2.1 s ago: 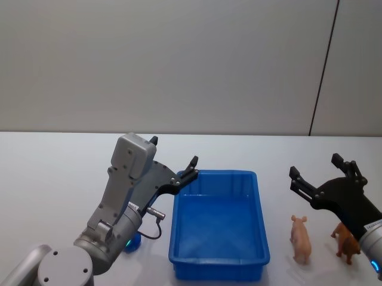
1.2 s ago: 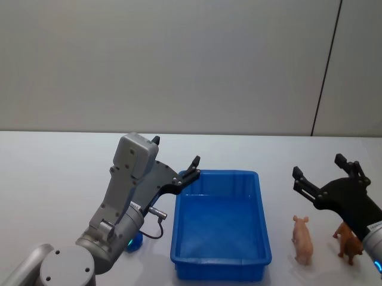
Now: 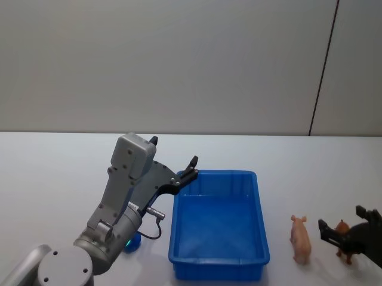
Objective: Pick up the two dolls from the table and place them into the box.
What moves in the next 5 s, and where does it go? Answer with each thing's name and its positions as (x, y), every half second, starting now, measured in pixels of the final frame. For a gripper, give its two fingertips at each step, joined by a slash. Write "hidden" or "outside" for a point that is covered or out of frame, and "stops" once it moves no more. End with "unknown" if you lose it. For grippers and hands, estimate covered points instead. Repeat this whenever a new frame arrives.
brown toy lion: (347, 241) (347, 241) (347, 241) (346, 228) (328, 197) (287, 182) (240, 220) (213, 243) (207, 242) stops
robot's right gripper: (320, 225)/(355, 212) (329, 244)/(363, 231) (337, 248)/(360, 240) (339, 237)/(354, 231) (323, 204)/(337, 197) (280, 191)/(294, 182) (242, 208)/(256, 196) (233, 219)/(260, 197) (260, 219)/(289, 200) (281, 233)/(311, 216) (282, 245)/(312, 229)

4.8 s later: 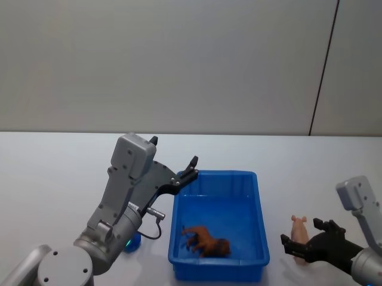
pink toy pig: (301, 240) (301, 240) (294, 235) (281, 210) (267, 184) (238, 200) (225, 219) stops
robot's left gripper: (154, 138)/(192, 157) (154, 138)/(193, 157) (154, 138)/(193, 157) (154, 138)/(192, 157) (154, 138)/(193, 157) (154, 138)/(192, 157) (154, 138)/(193, 157) (154, 138)/(193, 157) (149, 146)/(186, 166) (127, 179)/(163, 197) (111, 209)/(145, 227)
robot's right gripper: (283, 240)/(313, 224) (282, 249)/(308, 235) (287, 243)/(300, 236) (285, 216)/(296, 210) (265, 184)/(276, 177) (242, 191)/(256, 182) (238, 204)/(266, 186) (268, 200)/(299, 181) (282, 199)/(313, 181) (286, 199)/(318, 181) (288, 199)/(319, 180)

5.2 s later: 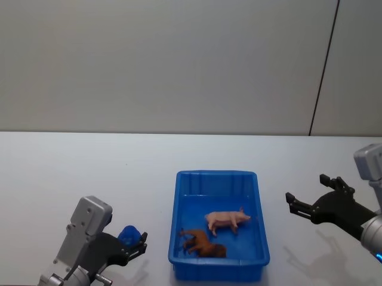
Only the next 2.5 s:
small blue toy: (130, 239) (130, 239) (130, 238) (131, 229) (143, 198) (184, 170)
robot's left gripper: (109, 216)/(142, 234) (110, 224)/(141, 242) (118, 230)/(136, 243) (121, 226)/(134, 236) (133, 190)/(144, 199) (177, 165)/(188, 176)

